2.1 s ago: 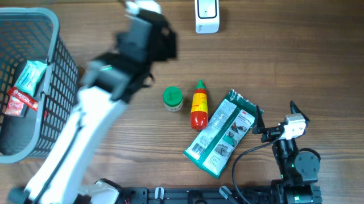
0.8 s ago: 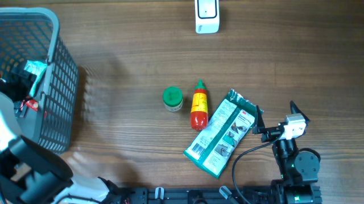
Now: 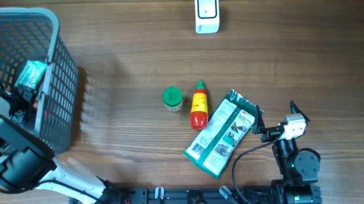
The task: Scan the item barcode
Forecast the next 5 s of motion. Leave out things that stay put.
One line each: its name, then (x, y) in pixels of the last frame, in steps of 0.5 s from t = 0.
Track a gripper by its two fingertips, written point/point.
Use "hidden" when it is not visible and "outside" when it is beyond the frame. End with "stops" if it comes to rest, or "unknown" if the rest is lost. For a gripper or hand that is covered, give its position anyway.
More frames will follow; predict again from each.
red Nescafe stick sachet: (27, 101) (27, 100) (27, 100) (28, 99) (31, 96) stops
robot's left gripper: (29, 114)/(38, 95) (29, 112)/(38, 91) (29, 113)/(39, 88) (31, 110)/(39, 90) (41, 97)/(41, 97) (4, 71)/(4, 71) (6, 50)/(6, 50) (19, 74)/(19, 74) (23, 86)/(23, 86) (30, 91)/(30, 91) (18, 101)/(38, 83)

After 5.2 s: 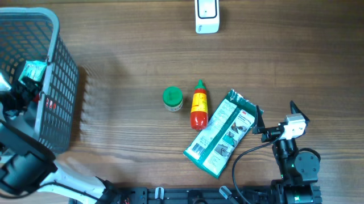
red Nescafe stick sachet: (32, 96) (32, 96) (42, 89) (45, 88) (40, 93) (13, 62) (69, 50) (183, 60) (220, 87) (219, 96) (219, 100)
light teal wipes packet: (31, 77) (31, 77) (34, 75) (36, 73) stops
robot's left gripper: (25, 104)/(42, 87) (33, 100)/(44, 87) (42, 89)/(56, 78) (53, 84)/(53, 84) (43, 85)/(43, 85) (5, 49)/(5, 49) (65, 25)/(65, 25) (194, 49)/(194, 49) (224, 86)/(224, 86) (225, 94)/(225, 94) (222, 98)/(222, 98)

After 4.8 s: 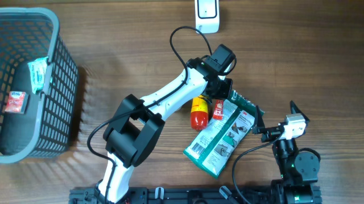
robot's left gripper: (223, 94)/(226, 95) (213, 98)/(213, 98) (225, 116)/(225, 116) (201, 93)/(201, 93) (140, 50)/(142, 50) (49, 43)/(49, 43) (13, 85)/(23, 60) (1, 112)/outside (18, 134)/(13, 105) (13, 131)/(13, 103) (12, 118)/(13, 99)

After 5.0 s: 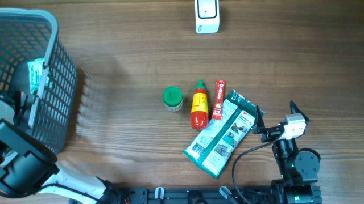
small red and white packet: (16, 102) hidden hidden hidden (135, 83) (147, 119) (147, 123) stops
robot's left gripper: (12, 118)/(14, 99) (20, 104)/(20, 104) (13, 96)/(13, 95) (25, 49)/(25, 49) (135, 90)/(135, 90) (142, 123)/(150, 120) (128, 90)/(130, 90) (101, 83)/(101, 83) (100, 101)/(100, 101) (99, 99)/(99, 99) (93, 94)/(93, 94)

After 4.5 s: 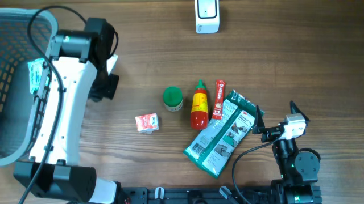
robot's left gripper: (99, 97)/(99, 97) (92, 94)/(92, 94) (73, 66)/(92, 71) (83, 71)/(83, 71) (54, 42)/(54, 42) outside outside/(9, 59) (9, 77)/(35, 62) (24, 82)/(48, 70) (31, 79)/(54, 68) (42, 77)/(49, 73)

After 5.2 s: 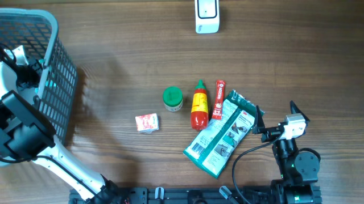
light teal wipes packet: (40, 75) (18, 45) (59, 33) (120, 54) (148, 87) (157, 101) stops
robot's left gripper: (43, 77)/(49, 73) outside/(6, 38) (46, 32)/(54, 28) (125, 52)/(132, 51) (151, 90)/(158, 90) (134, 70)/(160, 66) outside outside/(106, 9) outside/(73, 104) outside/(55, 186) outside/(72, 202)
robot's right gripper: (258, 106)/(289, 102) (258, 106)/(289, 102) (258, 106)/(289, 102) (258, 106)/(289, 102) (258, 106)/(289, 102) (258, 106)/(289, 102) (260, 106)/(293, 102) (259, 109)/(289, 99) (231, 126)/(255, 106) (233, 127)/(235, 124) (235, 125)/(239, 125)

